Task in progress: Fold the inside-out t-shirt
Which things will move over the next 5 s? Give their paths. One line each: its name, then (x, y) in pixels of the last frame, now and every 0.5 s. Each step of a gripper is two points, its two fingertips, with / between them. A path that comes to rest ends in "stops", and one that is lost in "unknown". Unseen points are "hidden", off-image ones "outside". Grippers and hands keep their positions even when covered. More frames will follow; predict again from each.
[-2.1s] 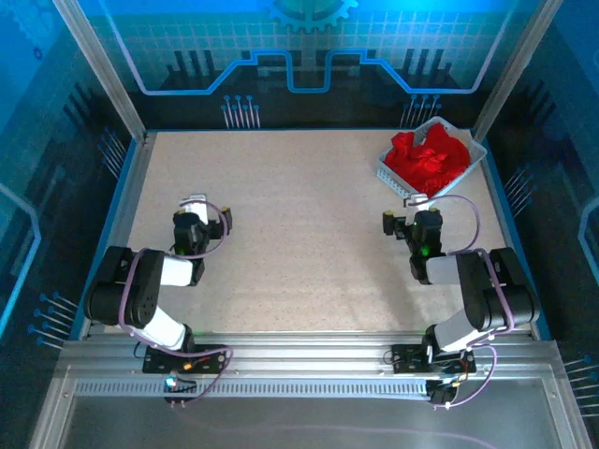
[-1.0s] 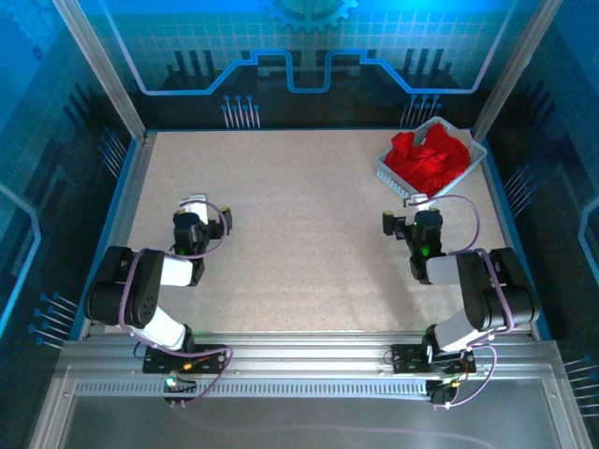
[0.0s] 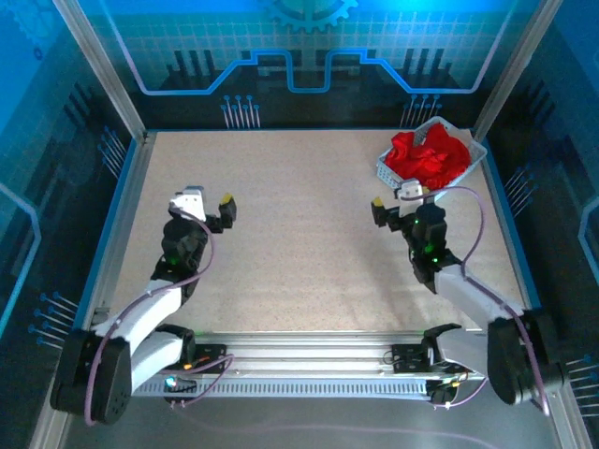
red t-shirt: (428, 160) (427, 161) (427, 162) (427, 163) (434, 164) (440, 166) (424, 163) (371, 155) (336, 191) (317, 243) (317, 243)
light blue plastic basket: (431, 162) (431, 163) (431, 164) (431, 165) (438, 168) (446, 170) (451, 172) stops
robot's left gripper: (191, 194)/(226, 195) (178, 206)/(206, 189) (206, 208)/(235, 196) (217, 211)/(247, 202) (217, 213)/(248, 205) (216, 214)/(246, 206) (215, 214)/(246, 205) (215, 208)/(246, 200) (215, 211)/(246, 203) (251, 232)/(281, 229) (264, 242)/(285, 240)
robot's right gripper: (379, 198)/(414, 189) (405, 177)/(442, 178) (402, 150)/(434, 157) (412, 156)/(439, 166) (439, 170)/(452, 177) (465, 165)/(468, 167) (470, 120)/(474, 121) (409, 94)/(414, 94) (322, 191)/(338, 182) (338, 202)/(361, 196) (314, 196)/(336, 192)

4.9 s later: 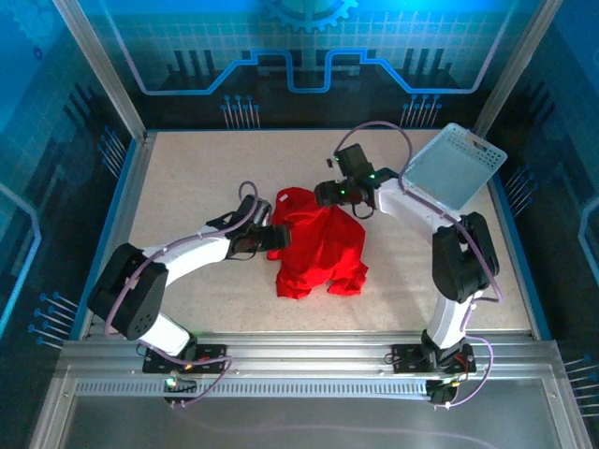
red t-shirt: (317, 243) (317, 243) (310, 235) (310, 245) (296, 253) (292, 254) (292, 254) (292, 254) (292, 250) (296, 248) (303, 248)
robot's left gripper: (262, 241)/(285, 238) (274, 243)/(278, 243) (256, 233)/(257, 233) (228, 194)/(228, 194) (206, 253)/(207, 252) (205, 254)/(205, 254) (205, 255)/(205, 254) (205, 254)/(205, 254) (205, 254)/(205, 254) (176, 199)/(176, 199) (121, 148)/(121, 148)
robot's right gripper: (321, 197)/(343, 192) (306, 201)/(323, 197) (336, 185)/(337, 185) (347, 206)/(348, 206) (325, 242)/(348, 237) (328, 202)/(346, 201) (315, 203)/(333, 202) (306, 204)/(322, 203) (316, 205)/(317, 205) (377, 141)/(378, 141) (470, 107)/(471, 107)

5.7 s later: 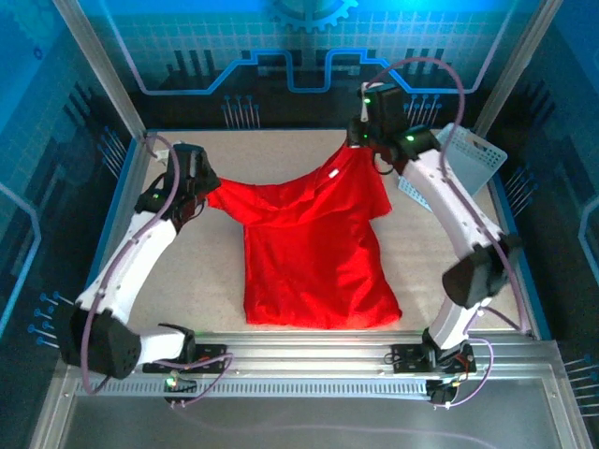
red t-shirt: (314, 249) (304, 231) (304, 231) (304, 230) (303, 228) (302, 226) (307, 230) stops
robot's left gripper: (201, 175)/(201, 175) (190, 173)/(206, 161) (245, 211)/(278, 209) (269, 269)/(299, 283) (274, 278)/(290, 286) (280, 274)/(281, 275) (273, 237)/(273, 237) (250, 229)/(279, 237) (294, 233)/(316, 253) (320, 222)/(341, 245) (322, 221)/(341, 241)
robot's right gripper: (357, 125)/(358, 125) (341, 116)/(366, 116) (365, 185)/(392, 186) (367, 242)/(391, 244) (372, 249)/(381, 250) (380, 242)/(380, 243) (401, 208)/(401, 208) (371, 218)/(392, 219) (382, 223)/(407, 226) (386, 236)/(412, 240) (386, 237)/(412, 241)

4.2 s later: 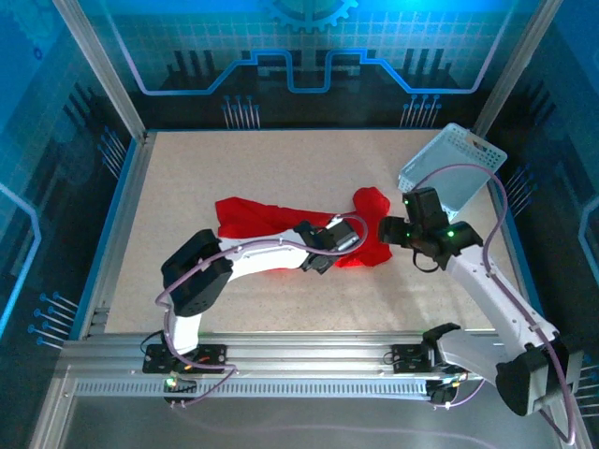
robot's left gripper: (302, 232)/(321, 254) (324, 223)/(346, 247) (319, 216)/(335, 231) (329, 216)/(329, 216) (332, 196)/(333, 196) (326, 212)/(327, 212) (326, 217)/(326, 217) (320, 249)/(320, 249) (294, 246)/(322, 260) (250, 221)/(280, 219) (263, 215)/(278, 213)
robot's right gripper: (385, 229)/(411, 232) (386, 237)/(412, 241) (386, 237)/(412, 241) (367, 244)/(393, 245) (332, 248)/(349, 244) (345, 239)/(371, 236) (340, 253)/(368, 248) (371, 234)/(400, 236) (373, 205)/(401, 210) (358, 192)/(383, 196) (362, 198)/(375, 199)

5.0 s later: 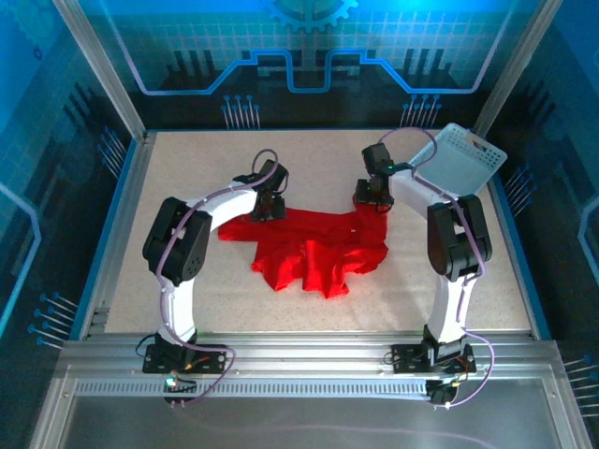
red t-shirt: (311, 240) (310, 241) (310, 241) (306, 228) (296, 218) (288, 228) (285, 239) stops
robot's left gripper: (263, 215)/(278, 213) (265, 212)/(267, 212) (265, 211)/(266, 211) (236, 193)/(237, 192) (190, 172)/(191, 171) (220, 190)/(221, 190) (207, 208)/(233, 198) (223, 222)/(242, 213) (239, 219)/(251, 214) (243, 221)/(249, 218) (246, 218)/(247, 218)
robot's right gripper: (362, 198)/(375, 199) (344, 199)/(367, 196) (363, 209)/(370, 208) (389, 189)/(390, 189) (399, 181)/(400, 181) (373, 199)/(374, 199) (357, 195)/(379, 197) (373, 215)/(394, 220) (367, 213)/(387, 219) (355, 218)/(368, 221) (367, 213)/(367, 213)

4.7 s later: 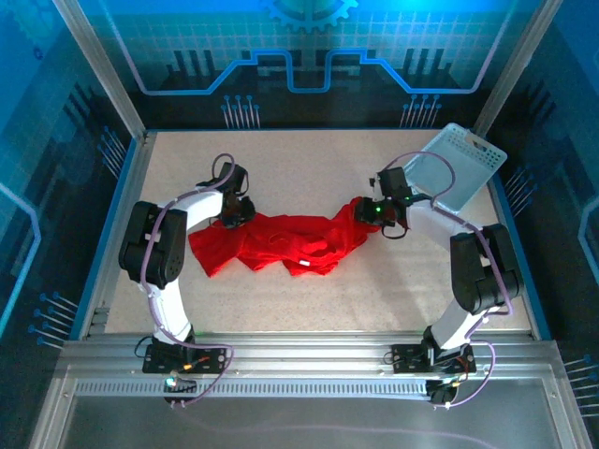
red t-shirt: (285, 239) (288, 236) (294, 232) (305, 227) (311, 245) (308, 272) (306, 263) (306, 262) (306, 261) (310, 237) (311, 225)
robot's left gripper: (245, 220)/(248, 219) (244, 217)/(245, 217) (228, 196)/(228, 196) (180, 160)/(181, 160) (182, 157)/(182, 156) (239, 198)/(240, 197) (228, 161)/(240, 154) (241, 201)/(260, 195) (250, 211)/(265, 203) (252, 186)/(266, 177) (240, 180)/(268, 171)
robot's right gripper: (357, 214)/(365, 215) (373, 207)/(374, 207) (394, 200)/(395, 200) (452, 184)/(452, 183) (460, 172)/(460, 172) (382, 187)/(382, 188) (373, 143)/(383, 146) (362, 192)/(380, 193) (345, 212)/(362, 214) (347, 170)/(363, 174) (359, 152)/(380, 157)

